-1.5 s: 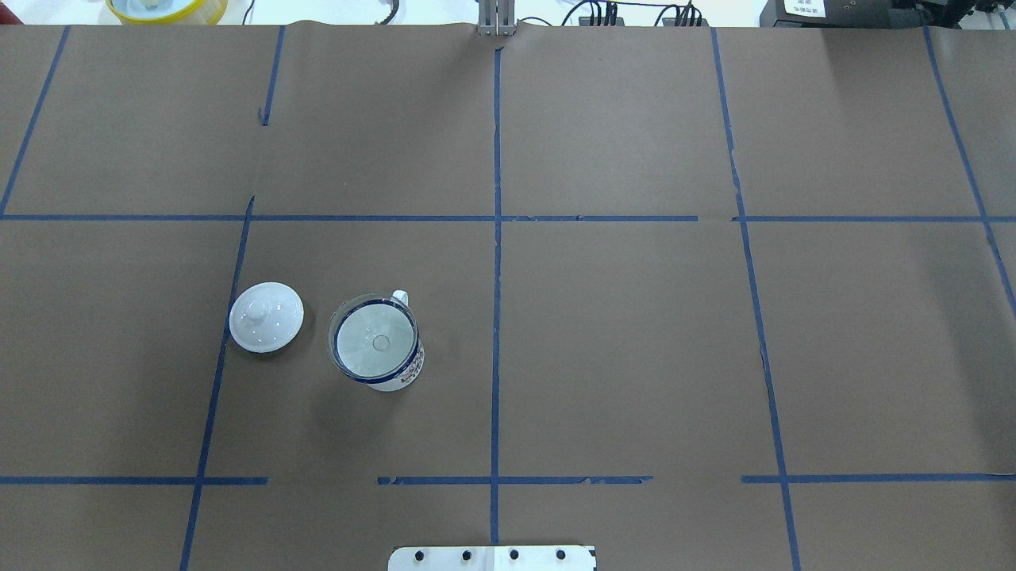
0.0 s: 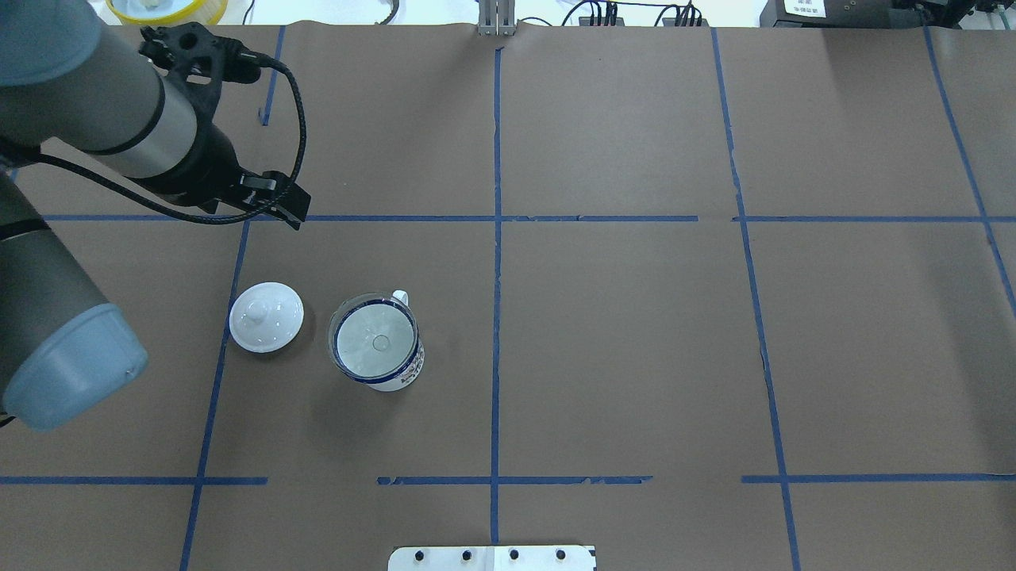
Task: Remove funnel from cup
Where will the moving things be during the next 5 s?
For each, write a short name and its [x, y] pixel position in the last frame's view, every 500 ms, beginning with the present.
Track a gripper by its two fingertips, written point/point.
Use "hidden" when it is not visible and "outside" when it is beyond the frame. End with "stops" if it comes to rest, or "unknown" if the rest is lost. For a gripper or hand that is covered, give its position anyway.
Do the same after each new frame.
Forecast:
clear funnel: [373, 336] [373, 336] [373, 336] [373, 336] [373, 336] [372, 336] [370, 334] [346, 310] [311, 271] [334, 189] [347, 131]
robot's left gripper: [215, 204]/[291, 219] [280, 266]/[356, 278] [340, 319]/[411, 324] [371, 327]/[429, 330] [387, 332]/[433, 335] [399, 335]/[419, 336] [410, 334]/[413, 334] [397, 335]/[401, 335] [366, 269]/[369, 269] [375, 159]/[378, 157] [368, 87]/[369, 85]

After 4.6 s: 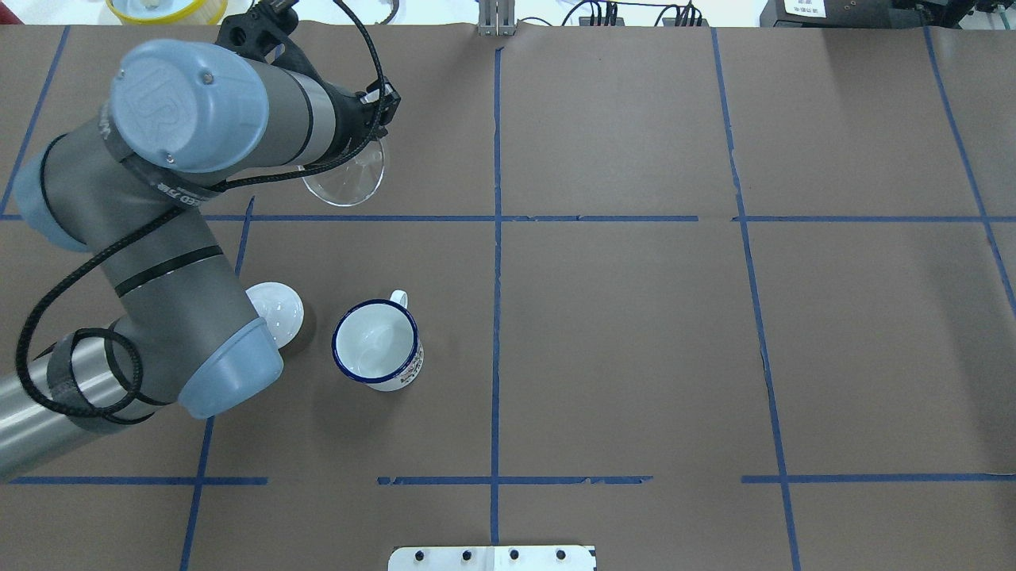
clear funnel: [343, 163] [347, 124] [338, 128] [346, 156] [346, 161] stops
robot's left gripper: [377, 133]/[379, 131] [361, 82]/[362, 79] [345, 96]/[346, 93] [354, 125]/[355, 123] [356, 138]/[358, 131] [351, 155]/[373, 111] [327, 181]/[364, 142] [300, 217]/[354, 192] [258, 251]/[318, 245] [227, 270]/[288, 267] [231, 284]/[286, 282]

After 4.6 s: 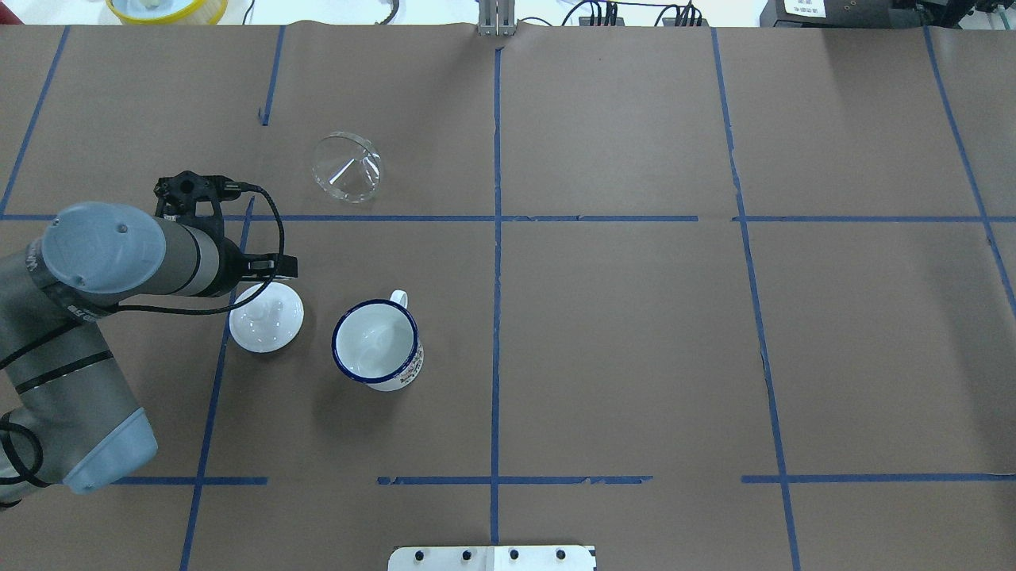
white lid: [265, 317] [265, 317] [265, 317] [265, 317] [265, 317] [265, 317] [265, 317] [261, 316] [248, 313] [235, 309] [281, 328]
robot's left gripper: [226, 273]/[287, 271] [235, 290]/[288, 289] [242, 301]/[288, 300] [236, 306]/[278, 305] [240, 310]/[280, 310] [243, 311]/[280, 310] [243, 311]/[278, 310] [248, 310]/[272, 310] [238, 305]/[261, 305] [214, 300]/[240, 299] [243, 303]/[272, 299]

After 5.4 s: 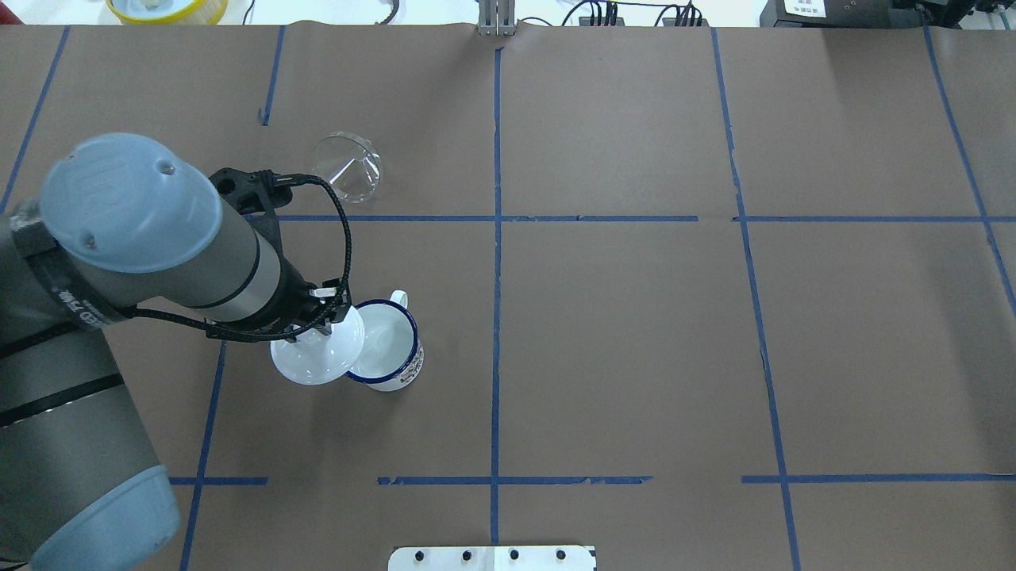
white lid: [316, 341] [356, 346] [373, 341] stops
robot's left gripper: [297, 332]/[326, 326] [336, 340]/[364, 333] [355, 334]/[381, 328] [354, 334]/[380, 328] [355, 334]/[381, 328] [358, 332]/[384, 327] [357, 331]/[383, 326] [356, 331]/[382, 326] [356, 332]/[382, 326] [350, 332]/[387, 325] [332, 332]/[401, 317]

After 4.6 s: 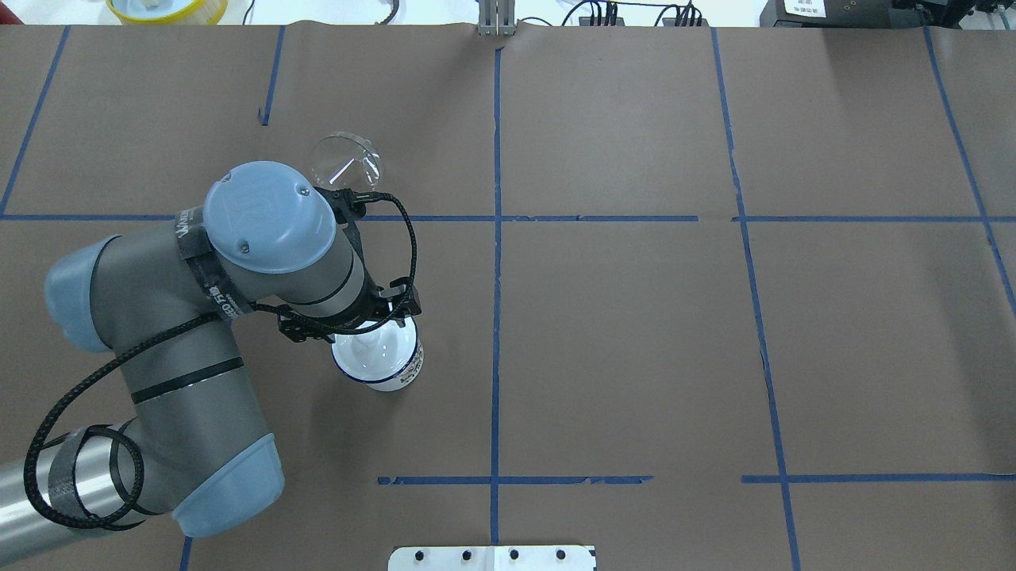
robot's left gripper: [340, 333]/[395, 322] [330, 326]/[400, 312] [276, 238]/[349, 240] [154, 144]/[220, 159] outside/[27, 153] outside outside outside outside stops

